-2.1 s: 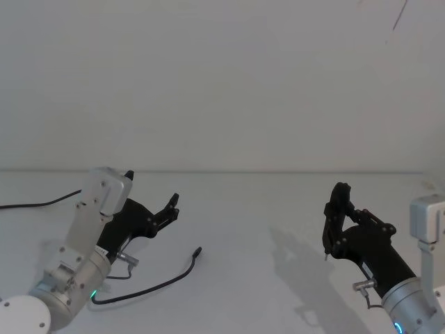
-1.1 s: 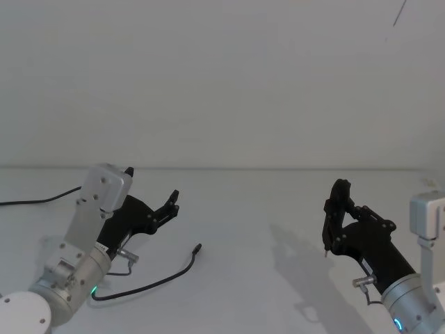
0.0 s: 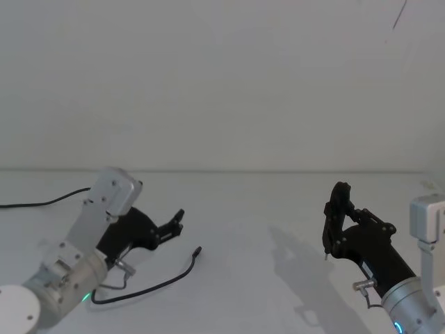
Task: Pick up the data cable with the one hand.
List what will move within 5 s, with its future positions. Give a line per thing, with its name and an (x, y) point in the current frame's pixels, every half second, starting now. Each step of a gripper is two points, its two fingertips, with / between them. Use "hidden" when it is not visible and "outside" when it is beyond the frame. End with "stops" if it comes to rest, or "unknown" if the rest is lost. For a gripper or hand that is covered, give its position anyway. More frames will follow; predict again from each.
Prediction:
black data cable: (104, 245) (104, 245) (104, 245) (104, 245) (104, 245) (104, 245) (102, 244) (99, 242) (101, 239) (105, 235) (113, 233)
black electric screwdriver: (335, 219) (335, 219) (335, 219) (335, 219) (335, 219) (335, 219) (335, 219) (335, 219) (339, 206) (345, 186) (341, 170)
robot's left gripper: (142, 182)/(182, 211) (146, 203)/(184, 239) (151, 221)/(189, 260) (137, 234)/(177, 269) (144, 251)/(182, 287) (150, 247)/(185, 280) (159, 250)/(179, 268) (165, 257)/(169, 261) (167, 257)/(170, 259) (177, 249)/(180, 252) (186, 246)/(188, 249)
robot's right gripper: (330, 207)/(343, 204) (330, 207)/(343, 204) (330, 207)/(343, 204) (330, 207)/(343, 204) (330, 207)/(343, 204) (330, 207)/(343, 204) (330, 207)/(343, 204) (330, 207)/(343, 204) (330, 206)/(344, 203) (339, 180)/(353, 176) (349, 153)/(363, 150)

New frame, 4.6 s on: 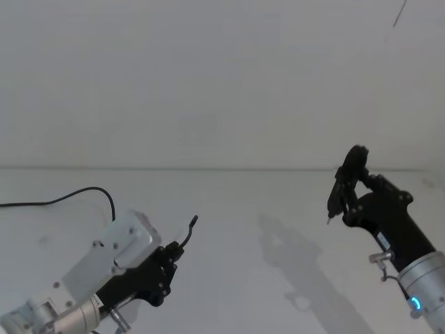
black data cable: (106, 235) (115, 233) (125, 232) (136, 233) (148, 241) (146, 236) (140, 229) (134, 223) (130, 218) stops
black electric screwdriver: (346, 182) (340, 167) (334, 153) (328, 141) (337, 142) (353, 146) (345, 138) (332, 126) (314, 116) (294, 112) (283, 107)
robot's left gripper: (179, 248)/(182, 251) (188, 246)/(190, 250) (201, 251)/(203, 255) (219, 266)/(220, 271) (233, 286)/(233, 290) (226, 278)/(227, 283) (210, 256)/(210, 260) (203, 248)/(204, 253) stops
robot's right gripper: (341, 174)/(356, 170) (349, 150)/(363, 147) (337, 140)/(350, 137) (324, 130)/(336, 127) (329, 130)/(342, 125) (348, 136)/(360, 129) (344, 134)/(355, 126) (329, 116)/(341, 109) (309, 104)/(320, 98) (288, 99)/(299, 93) (274, 96)/(284, 89)

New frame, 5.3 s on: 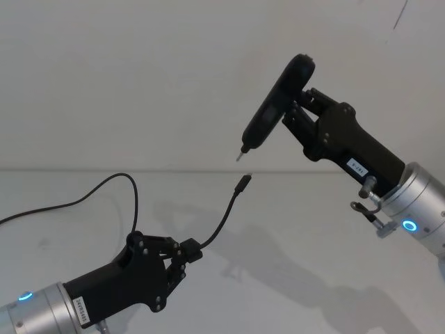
black electric screwdriver: (278, 103) (293, 89) (298, 95) (299, 111) (300, 116) (296, 117) (292, 118) (289, 116) (286, 113) (282, 115) (280, 114)
robot's right gripper: (274, 91)/(283, 83) (292, 77)/(301, 71) (294, 88)/(305, 84) (294, 107)/(305, 103) (297, 105)/(307, 101) (294, 103)/(303, 99) (289, 106)/(298, 101) (286, 103)/(295, 99) (284, 100)/(293, 95) (279, 103)/(287, 98) (279, 101)/(288, 95)

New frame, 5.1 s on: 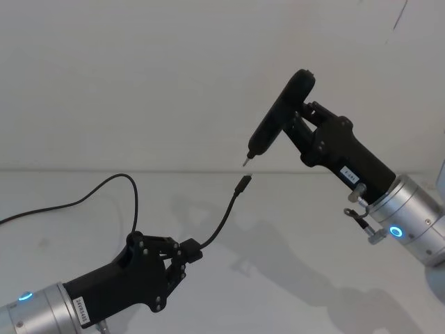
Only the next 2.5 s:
black electric screwdriver: (280, 113) (280, 119) (279, 125) stops
robot's right gripper: (278, 102)/(287, 96) (274, 110)/(283, 103) (275, 115)/(284, 108) stops

